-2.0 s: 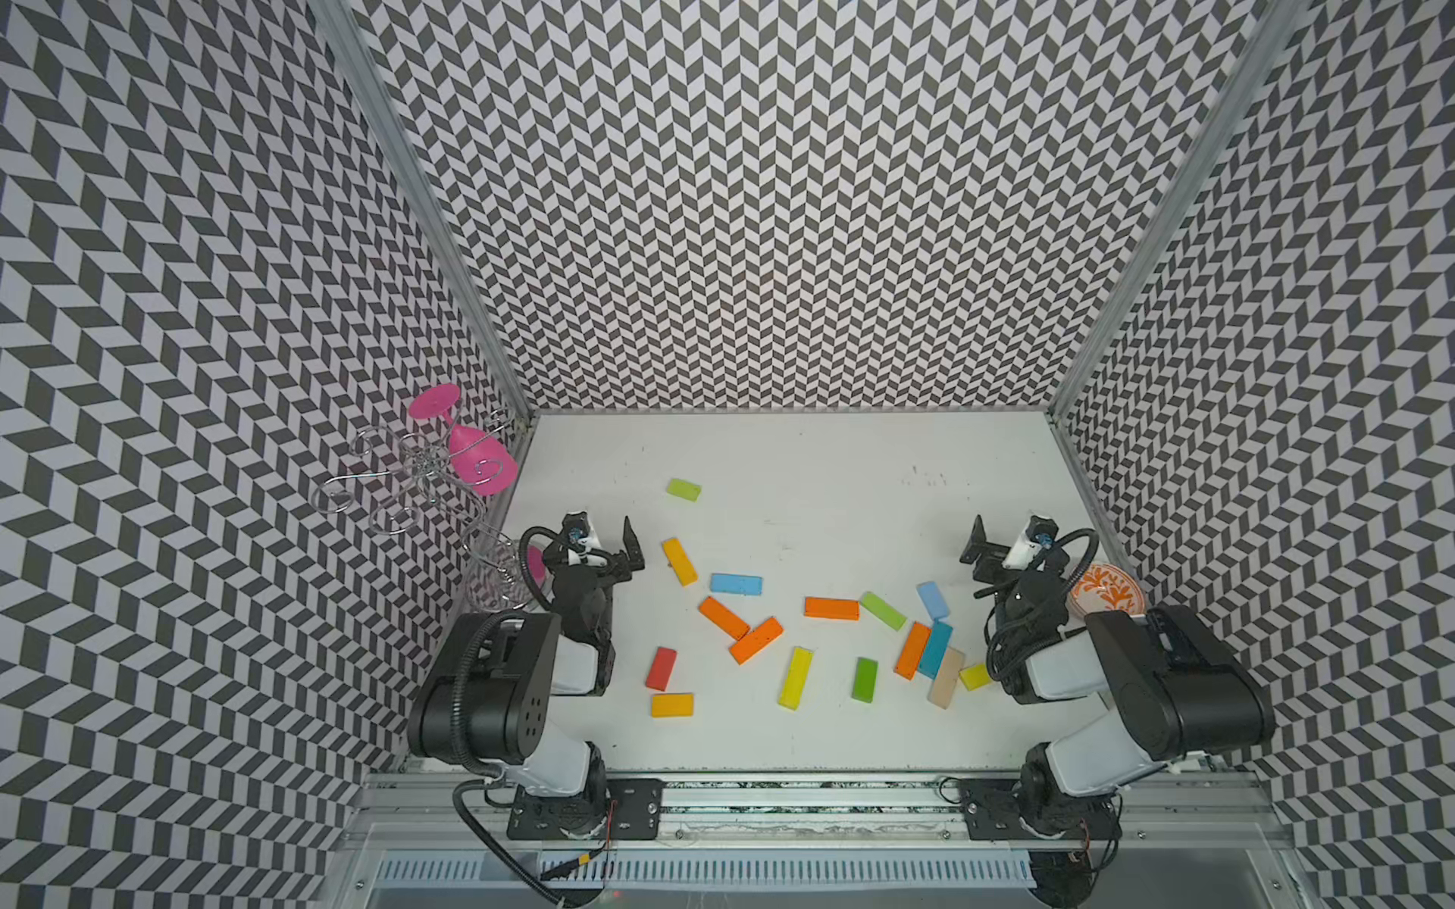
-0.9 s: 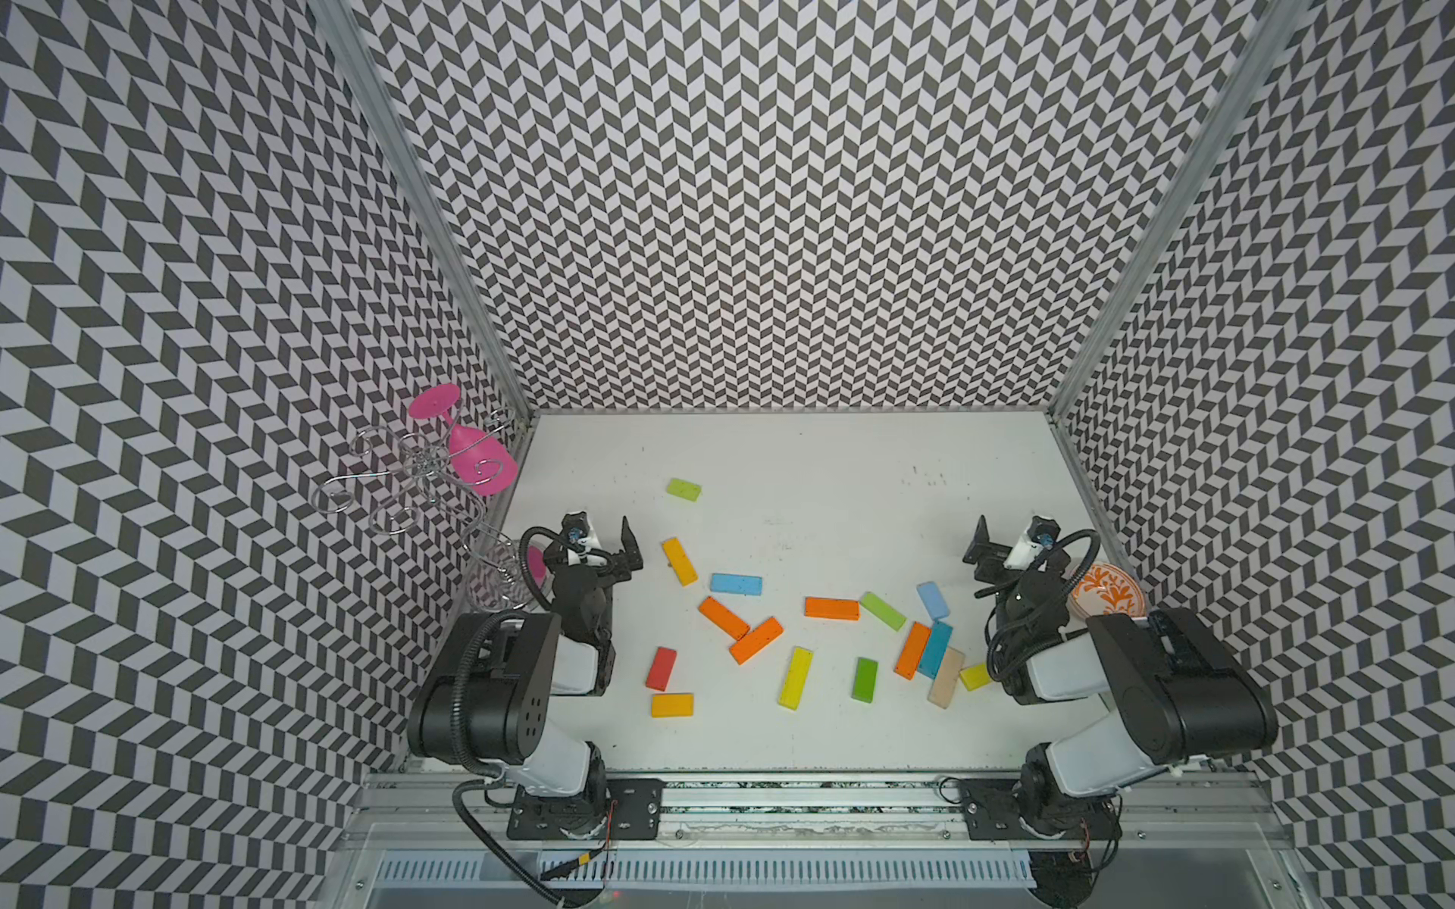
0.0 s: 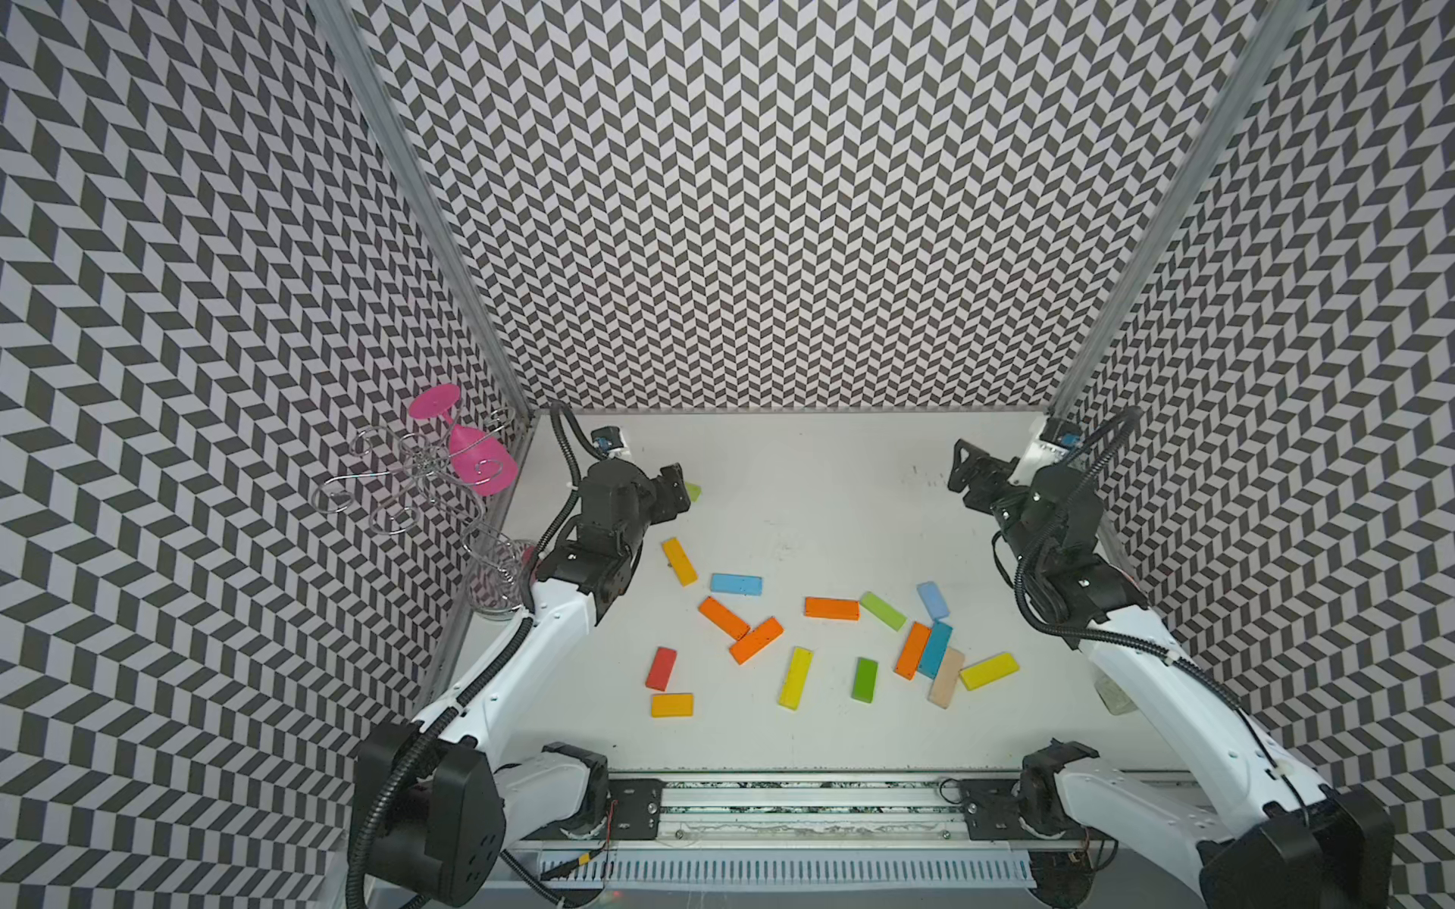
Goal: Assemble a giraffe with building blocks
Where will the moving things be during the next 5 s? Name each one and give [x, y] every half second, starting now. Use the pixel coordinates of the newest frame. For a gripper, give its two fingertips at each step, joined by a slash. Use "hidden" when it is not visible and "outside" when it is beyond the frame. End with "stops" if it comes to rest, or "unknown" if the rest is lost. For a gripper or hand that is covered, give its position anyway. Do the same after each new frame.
dark green block: [864, 679] [864, 679] [864, 679] hidden hidden [862, 682] [864, 636] [874, 537] [871, 499] stops
robot's left gripper: [630, 480]/[678, 467] [717, 562]/[766, 568] [700, 588]/[752, 592] [688, 589]/[742, 591] [687, 588]/[741, 591] [689, 589]/[743, 592] [689, 589]/[742, 591] [697, 584]/[749, 587] [710, 586]/[761, 589] stops
robot's right gripper: [957, 442]/[1007, 458] [897, 548]/[942, 556] [841, 663]/[885, 667] [844, 677]/[885, 687] [843, 671]/[871, 679] [852, 672]/[869, 676] [851, 670]/[867, 674] [867, 526]/[880, 537] [872, 490]/[880, 502] [860, 482]/[865, 494] [868, 492]/[872, 506]

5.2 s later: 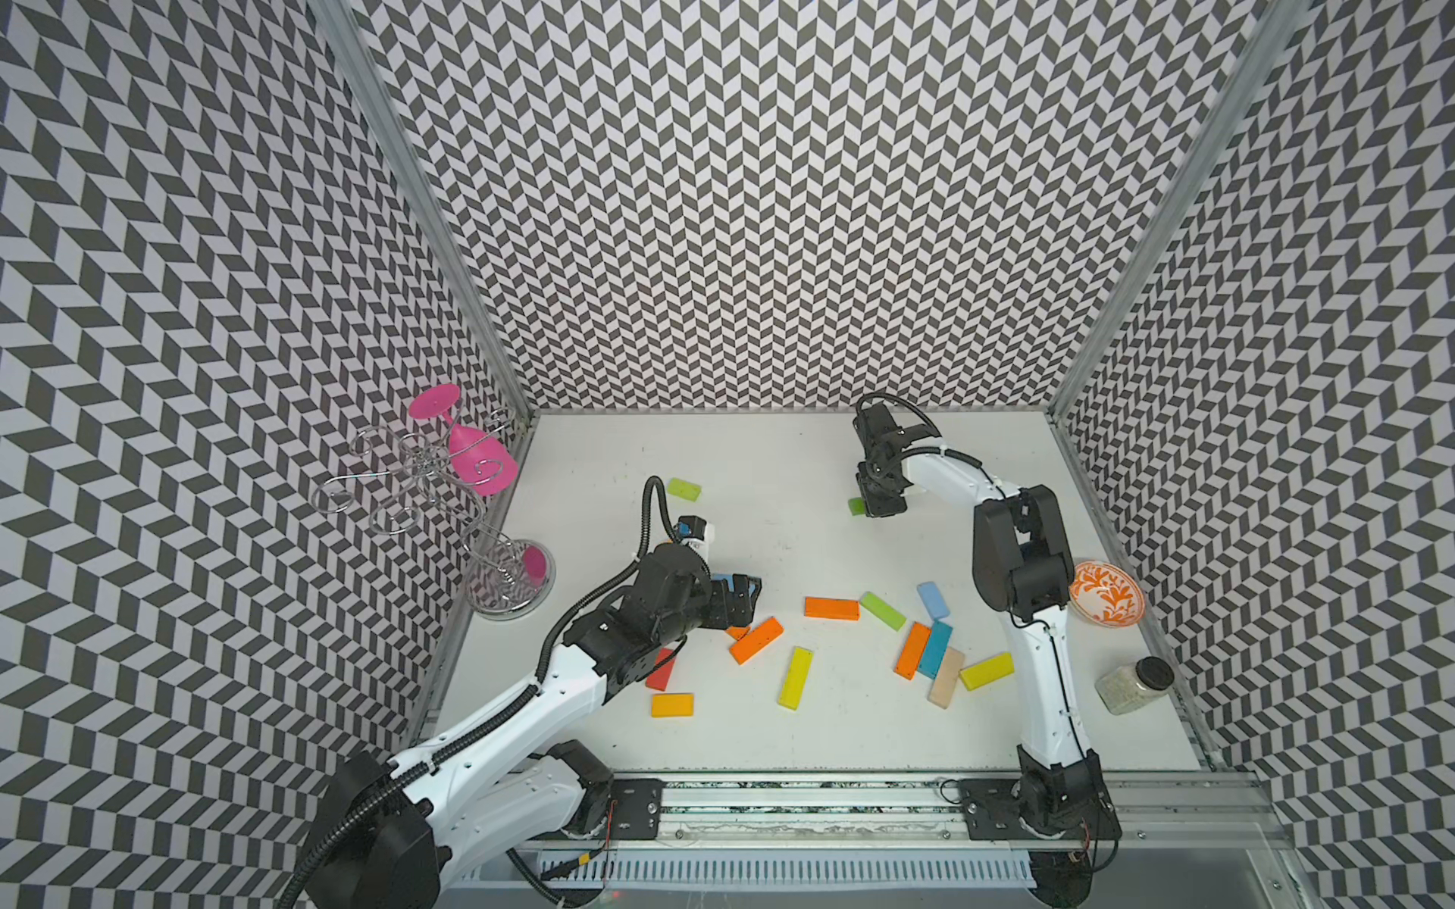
long orange block: [832, 607] [832, 607] [832, 607] [832, 607] [832, 607] [832, 607] [832, 607] [832, 607] [863, 546] [903, 499] [913, 510]
robot's left gripper: [709, 581]/[760, 583] [711, 581]/[762, 584] [711, 575]/[763, 579] [708, 574]/[760, 579] [720, 603]/[765, 607] [721, 601]/[767, 605] [714, 601]/[761, 605] [710, 602]/[758, 606] [712, 602]/[761, 606] [741, 579]/[788, 585] [755, 575]/[801, 581]
robot's right gripper: [869, 493]/[874, 513] [868, 482]/[878, 516] [863, 427]/[889, 476] [879, 495]/[929, 519] [874, 592]/[921, 596] [824, 639]/[868, 616] [814, 626]/[845, 587] [822, 626]/[842, 593] [843, 584]/[853, 574] [909, 489]/[923, 486] [903, 513]/[916, 511]

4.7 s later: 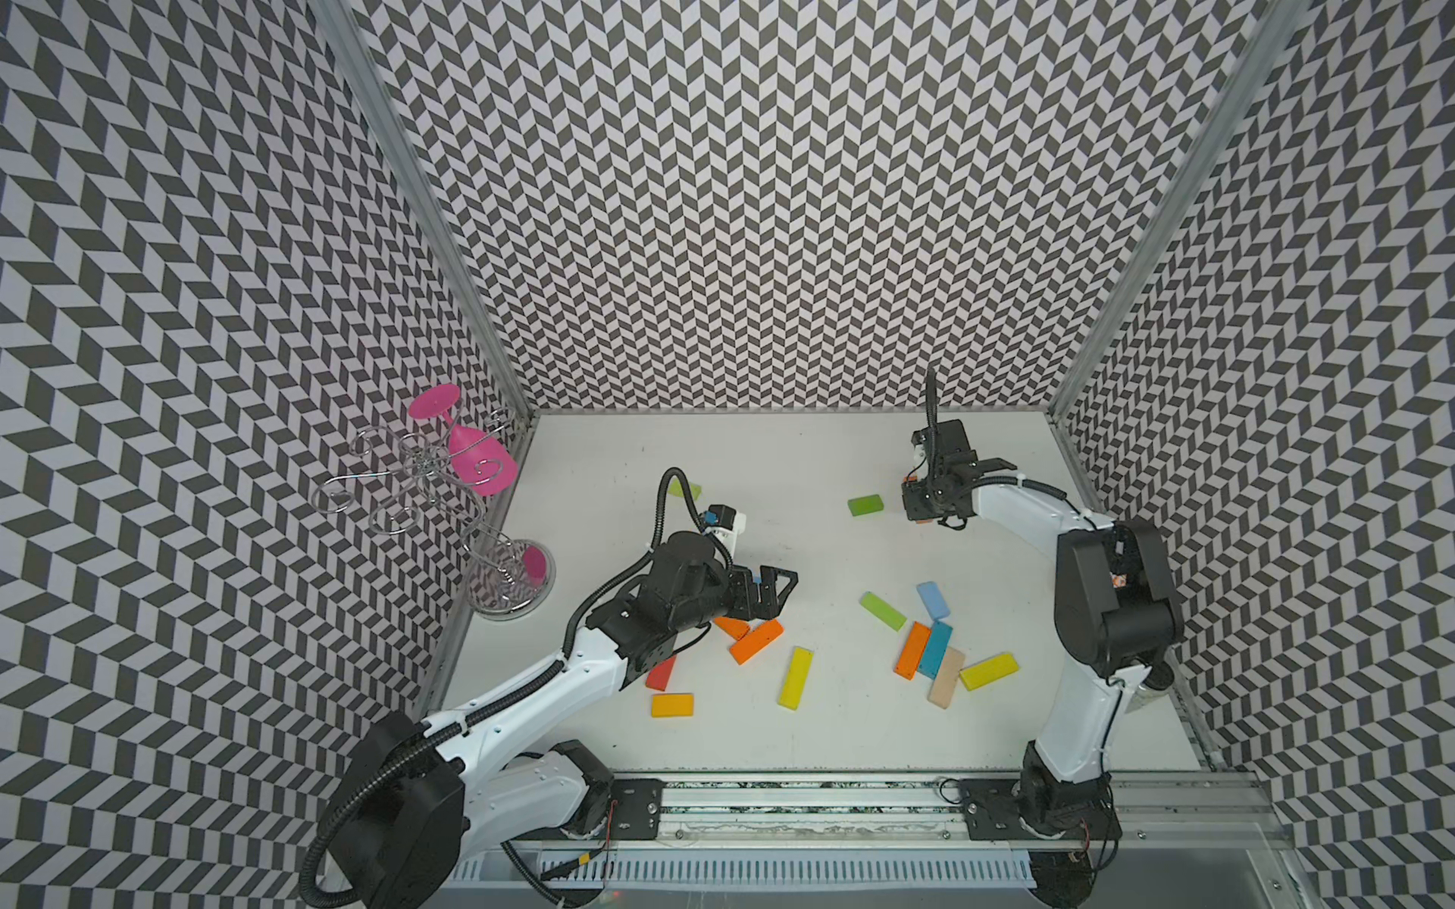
long orange block: [916, 495] [910, 514] [904, 516] [904, 516] [898, 516] [893, 516] stops
robot's right gripper: [910, 502]/[923, 500] [899, 518]/[913, 515] [887, 527]/[919, 521] [901, 529]/[915, 526] [893, 527]/[907, 524] [886, 526]/[899, 523] [884, 526]/[897, 524] [876, 528]/[889, 527] [867, 530]/[893, 527] [886, 496]/[924, 496] [912, 577]/[949, 584]

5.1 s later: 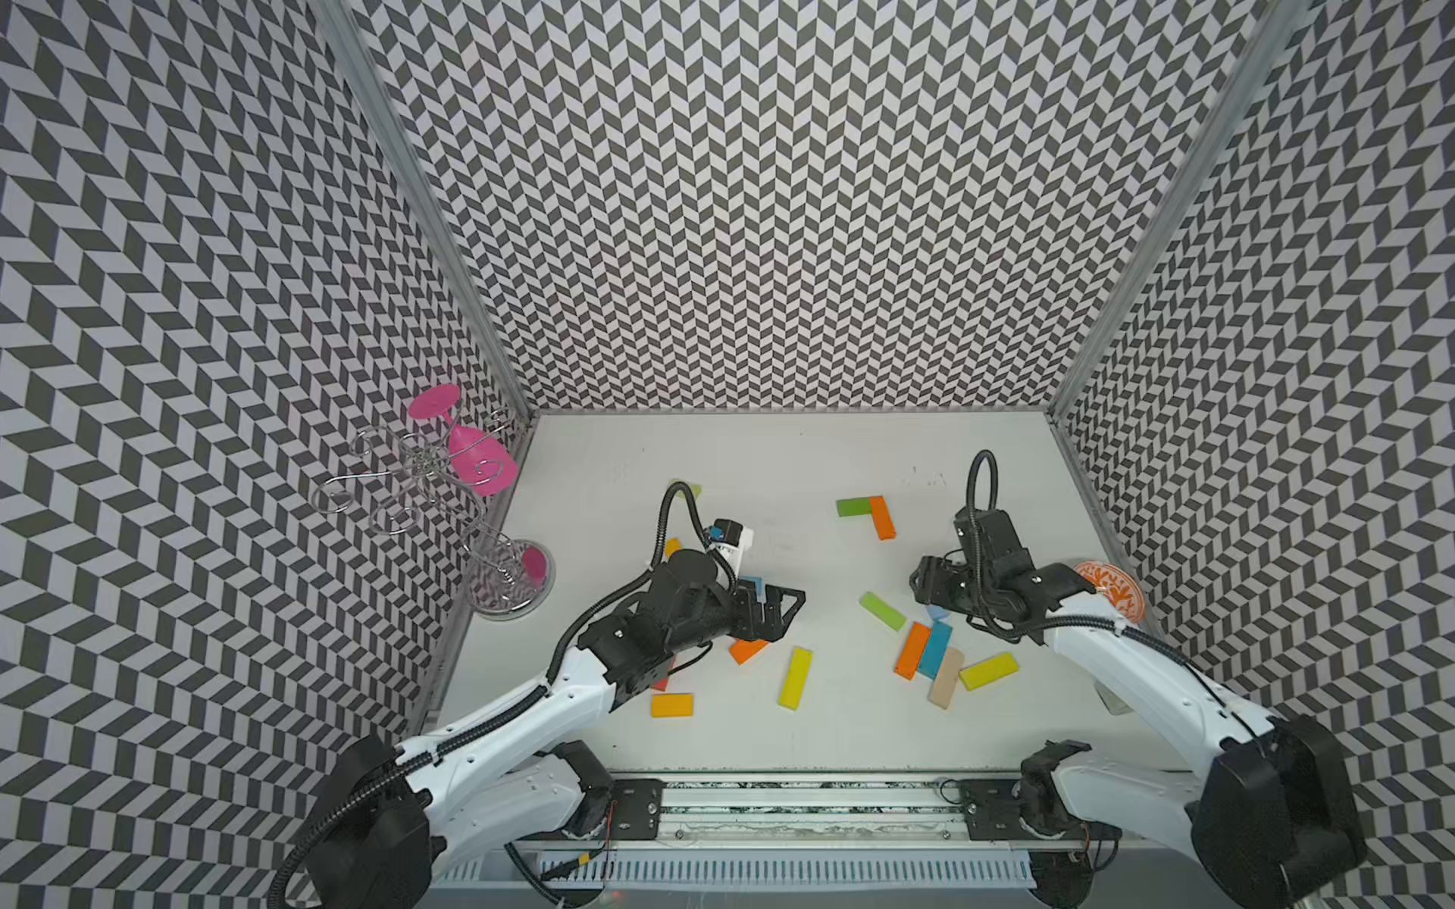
long orange block: [912, 650] [912, 650] [912, 650] [911, 650] [907, 654] [903, 657] [915, 646] [907, 618] [884, 599] [897, 591] [913, 584]
lime green block: [882, 609] [882, 609] [882, 609] [882, 609] [882, 609] [882, 609] [884, 605] [878, 598] [843, 588] stops
robot's right gripper: [910, 581]/[945, 590] [898, 603]/[935, 613] [877, 617]/[915, 624] [883, 617]/[923, 628] [894, 631]/[935, 644] [889, 649]/[910, 655] [903, 640]/[918, 644] [902, 611]/[917, 614] [866, 593]/[880, 593] [889, 584]/[903, 582] [901, 579]/[921, 575]

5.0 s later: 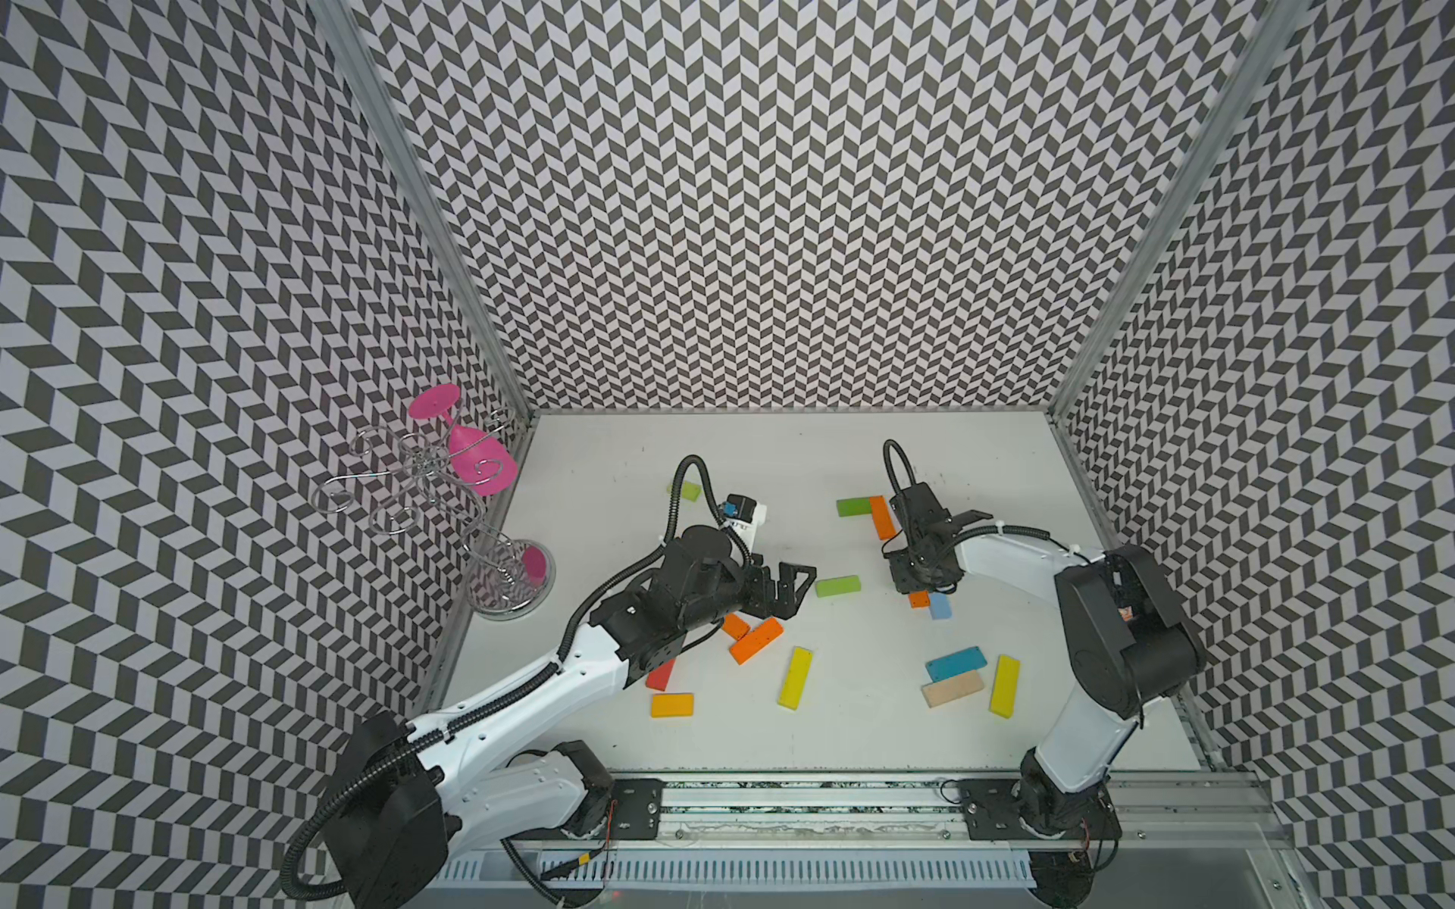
long orange block: [914, 584] [912, 586] [904, 578] [898, 567] stops
robot's left gripper: [766, 559]/[816, 573] [792, 602]/[834, 618] [793, 600]/[836, 617] [793, 600]/[836, 617] [792, 599]/[836, 616] [792, 599]/[836, 616] [791, 598]/[835, 615] [791, 597]/[835, 615] [791, 600]/[835, 617] [792, 613]/[837, 632] [790, 614]/[835, 633]
robot's right gripper: [901, 580]/[922, 575] [897, 581]/[911, 578] [893, 572]/[907, 569] [890, 562]/[904, 560] [888, 558]/[902, 556] [885, 557]/[901, 555] [878, 554]/[904, 552] [879, 539]/[923, 536] [926, 527]/[971, 546] [944, 605]/[985, 632] [918, 603]/[964, 622]

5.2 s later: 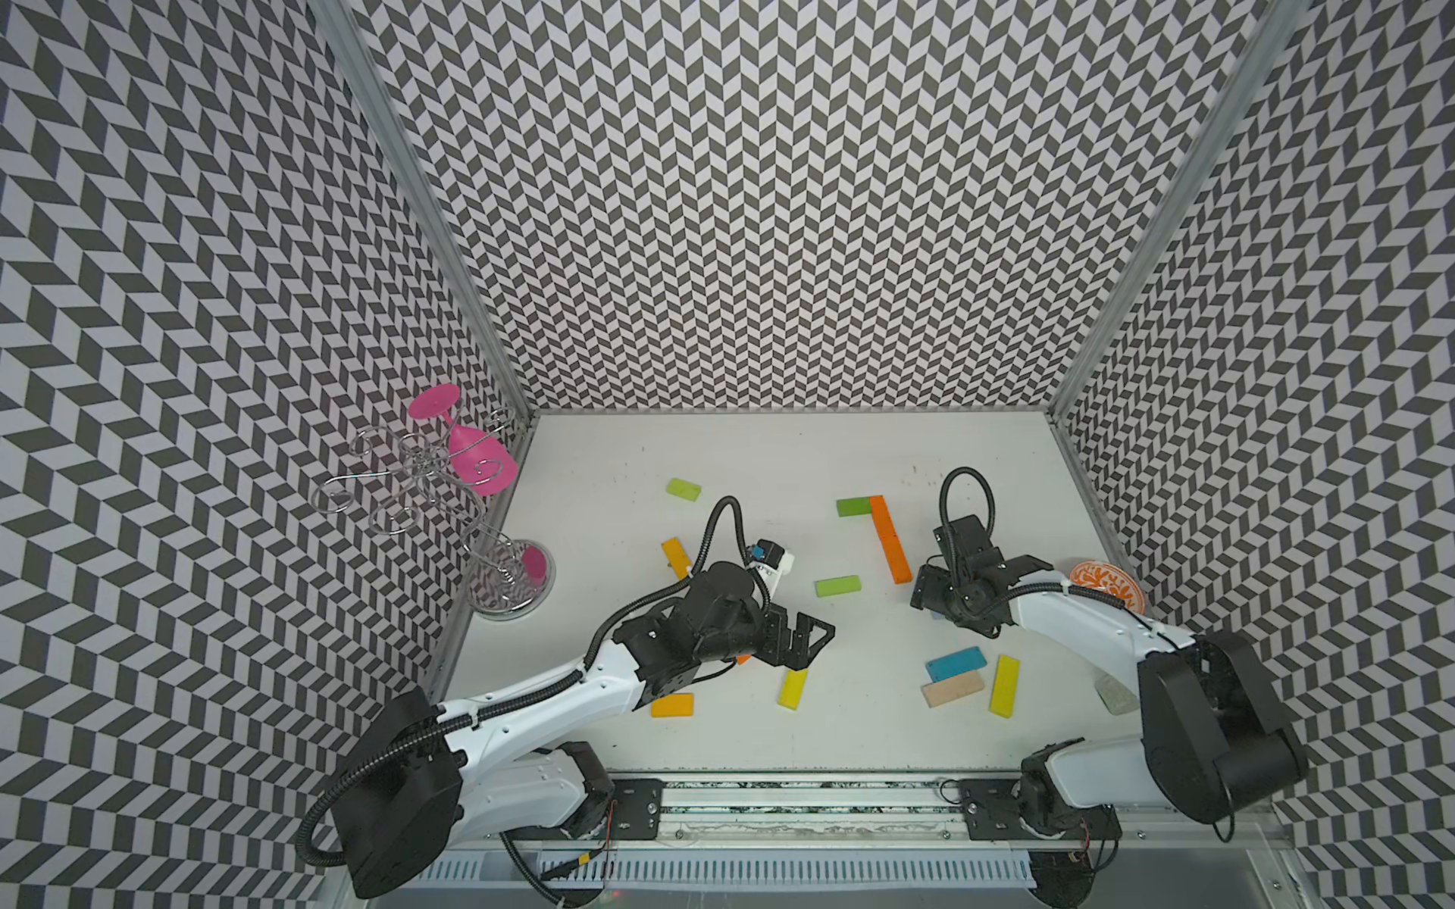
teal block: [955, 664] [955, 664] [955, 664] [955, 664] [955, 664] [951, 661] [938, 651] [926, 644] [920, 642] [916, 633] [912, 621]
robot's right gripper: [918, 594]/[964, 611] [927, 598]/[953, 608] [968, 605]/[989, 617] [975, 595]/[1014, 627] [960, 630]/[994, 664] [949, 641]/[972, 663] [934, 635]/[946, 644] [910, 625]/[934, 637] [916, 630]/[931, 635] [904, 614]/[920, 613] [899, 608]/[914, 605]

